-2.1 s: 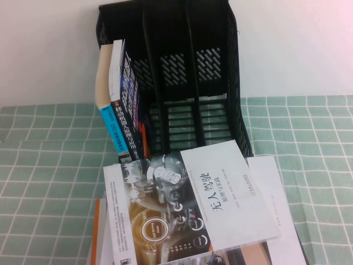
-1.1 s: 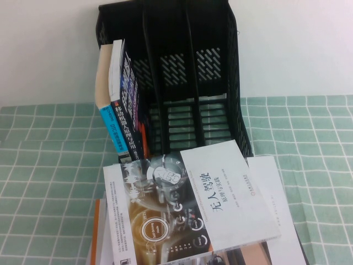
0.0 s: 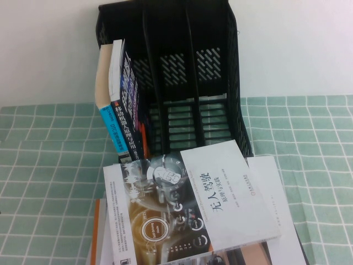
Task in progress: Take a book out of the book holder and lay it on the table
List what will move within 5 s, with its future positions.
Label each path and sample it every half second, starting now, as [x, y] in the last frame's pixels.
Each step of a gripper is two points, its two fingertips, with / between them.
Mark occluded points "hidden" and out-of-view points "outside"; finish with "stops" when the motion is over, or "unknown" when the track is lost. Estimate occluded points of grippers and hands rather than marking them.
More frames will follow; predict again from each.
dark robotics textbook: [129, 105] [129, 105] [129, 105] [129, 105] [129, 105] [129, 105] [129, 105] [127, 104] [147, 100] [148, 102] [145, 92]
robot's left gripper: outside outside [71, 134]/[71, 134] [92, 114]/[92, 114] [102, 106]/[102, 106] [113, 90]/[113, 90] [120, 92]/[120, 92] stops
robot's right gripper: outside outside [352, 142]/[352, 142] [317, 164]/[317, 164] [302, 195]/[302, 195] [160, 155]/[160, 154] [116, 130]/[134, 111] [115, 115]/[133, 98] [135, 117]/[154, 103] [141, 130]/[156, 120] [149, 131]/[160, 124]

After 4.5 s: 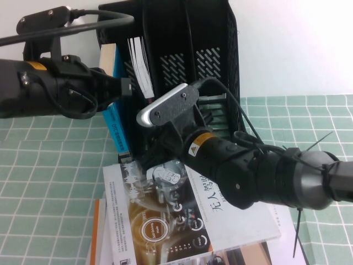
dark robotics textbook: [148, 102] [145, 92] [142, 81] [145, 77] [171, 95] [197, 114] [194, 142] [191, 169] [189, 192] [192, 200] [196, 207]
robot's left gripper: [122, 91]/[122, 91] [122, 91]/[122, 91] [122, 91]/[122, 91] [103, 64]/[103, 64] [77, 47]/[77, 47] [44, 86]/[44, 86] [29, 124]/[29, 124] [29, 124]/[29, 124] [30, 124]/[30, 124] [35, 133]/[35, 133] [39, 145]/[39, 145]
robot's right gripper: [141, 130]/[156, 120] [149, 131]/[160, 124] [144, 111]/[151, 107] [148, 71]/[155, 65] outside [203, 102]/[205, 89] [165, 163]/[163, 153] [179, 207]/[176, 197] [171, 250]/[168, 228] [162, 210]/[161, 202] outside

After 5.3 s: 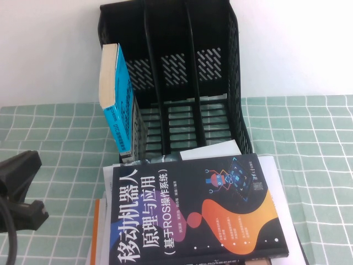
robot's left gripper: [37, 157]/[37, 157] [34, 161]/[34, 161] [44, 183]/[44, 183] [45, 187]/[45, 187] [17, 206]/[17, 206] [3, 249]/[3, 249] outside outside outside stops

